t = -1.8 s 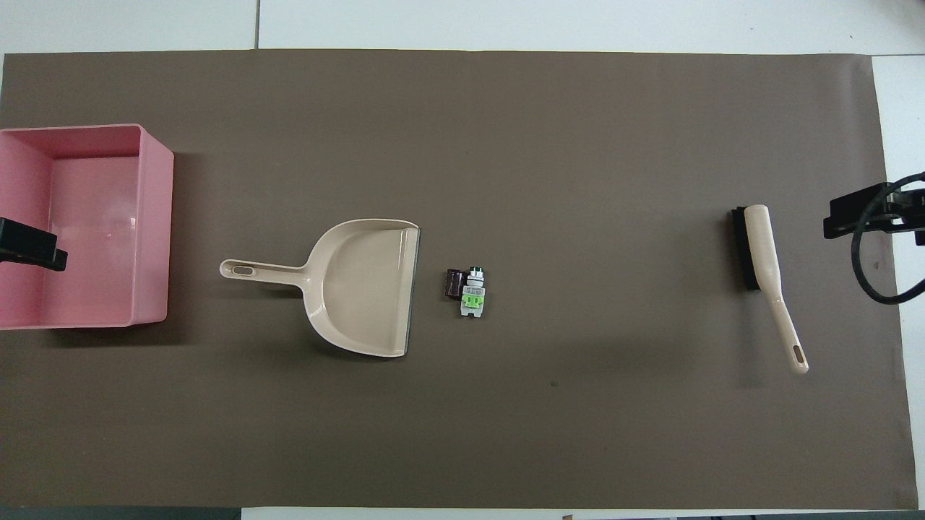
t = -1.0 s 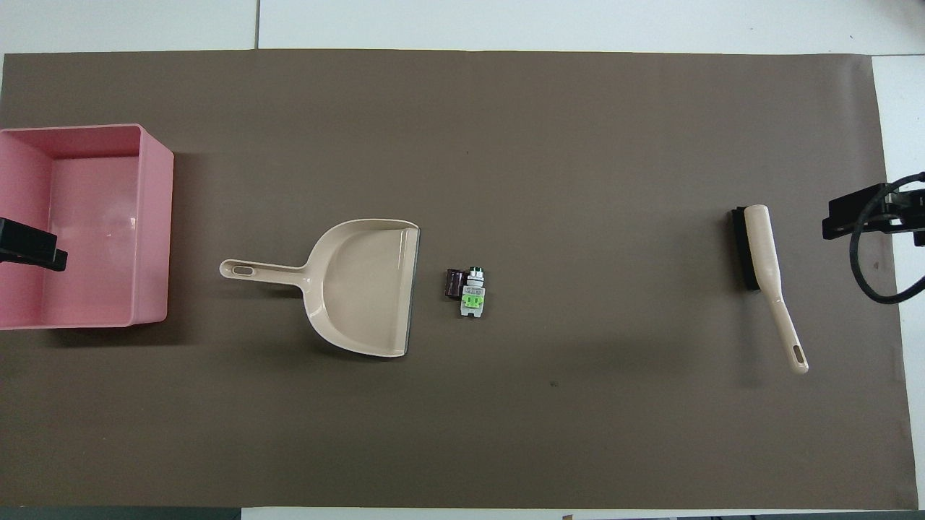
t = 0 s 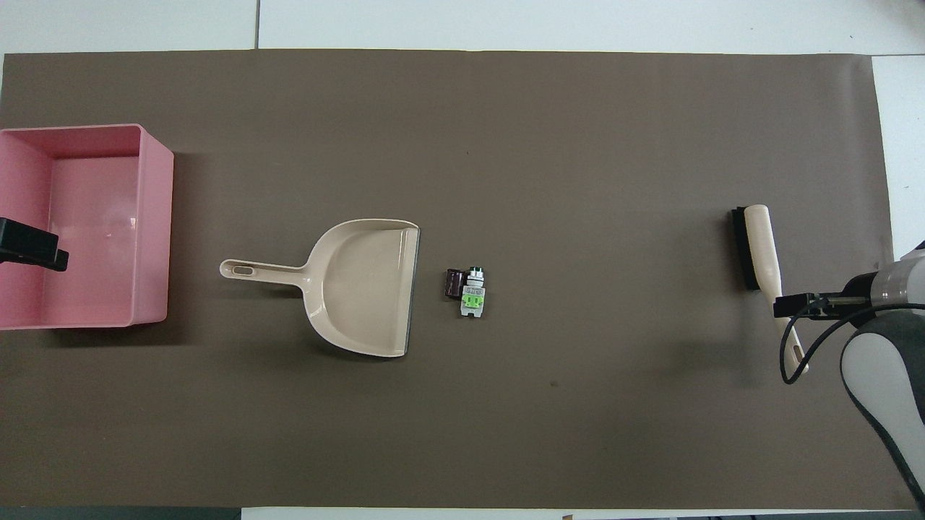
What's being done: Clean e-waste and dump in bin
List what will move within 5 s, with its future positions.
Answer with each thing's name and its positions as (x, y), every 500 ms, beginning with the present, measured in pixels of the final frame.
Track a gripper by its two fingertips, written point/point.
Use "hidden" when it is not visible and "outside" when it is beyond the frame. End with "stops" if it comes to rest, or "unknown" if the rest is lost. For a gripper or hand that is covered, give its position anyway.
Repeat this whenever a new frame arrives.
beige hand brush with black bristles: (767, 280) (767, 280) (767, 280) (767, 280) (772, 280) (748, 273) (663, 277) (594, 301) (536, 326) (468, 329) (386, 361)
dark cylindrical capacitor: (454, 283) (454, 283) (454, 283) (454, 283) (454, 283) (454, 283) (454, 283) (454, 283) (454, 283) (431, 279) hidden
white and green push-button switch: (473, 293) (473, 293) (473, 293) (473, 293) (473, 293) (473, 293) (473, 293) (473, 293) (473, 293) (446, 295) hidden
robot's left gripper: (53, 261)/outside (69, 257)/outside (126, 275)/(84, 223) (203, 289)/(186, 230) (246, 302)/(243, 248) (263, 307)/(262, 258) (268, 296)/(267, 270) (267, 283)/(266, 265) (275, 291)/(275, 273) (286, 290)/(286, 272) (287, 292)/(287, 274)
robot's right gripper: (841, 310)/(781, 308) (818, 321)/(763, 320) (815, 327)/(761, 325) (804, 328)/(765, 328) (789, 328)/(774, 328) (778, 318)/(762, 319) (682, 329)/(665, 331) (596, 363)/(579, 364) (553, 370)/(537, 371) (486, 376)/(471, 377) (394, 398)/(378, 399)

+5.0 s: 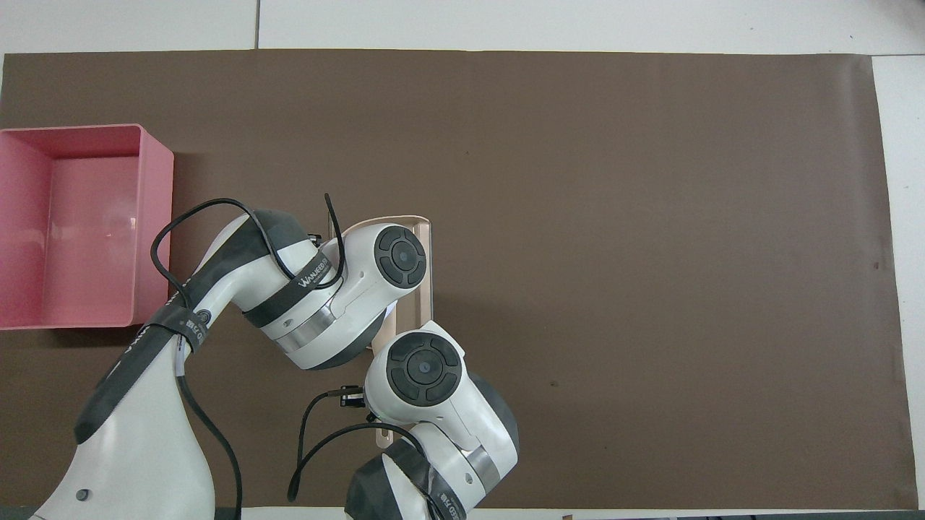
beige dustpan: (353, 283) (348, 271) (301, 250) (172, 220) (29, 204) (5, 220) (0, 223) hidden (0, 231) (55, 237) (181, 257)
beige hand brush with black bristles: (386, 361) (420, 348) (551, 306) (700, 269) (757, 273) (755, 284) (751, 288) stops
dark cylindrical capacitor: hidden hidden (305, 228) (182, 203) (35, 188) hidden hidden hidden hidden hidden hidden
white and green push-button switch: hidden hidden (311, 273) (189, 250) (42, 238) hidden hidden (117, 253) (122, 257) hidden hidden
robot's left gripper: (287, 292)/(287, 274) (290, 282)/(290, 264) (236, 261)/(236, 243) (96, 242)/(95, 222) outside outside outside outside outside outside (99, 252)/(105, 232)
robot's right gripper: (394, 398)/(378, 399) (426, 401)/(409, 402) (557, 367)/(538, 366) (722, 322)/(704, 322) (775, 324)/(759, 324) (771, 334)/(756, 334) (768, 338)/(754, 338) (774, 337)/(746, 338) (832, 272)/(772, 275) outside/(852, 245) outside/(881, 239)

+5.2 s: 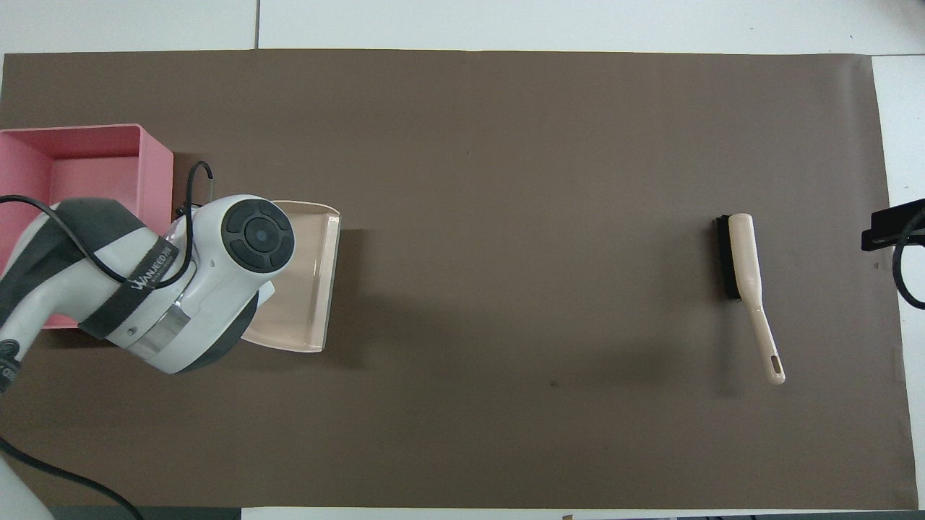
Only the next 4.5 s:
beige dustpan: (253, 272) (291, 283) stops
robot's left gripper: (168, 268)/(172, 249) (218, 278)/(221, 260) (217, 293)/(220, 257) (148, 308)/(126, 252) (135, 314)/(76, 288) (55, 241)/outside (7, 212)/outside (19, 232)/outside (27, 235)/outside (30, 235)/outside
robot's right gripper: outside/(871, 241) outside/(856, 247) outside/(845, 236) stops

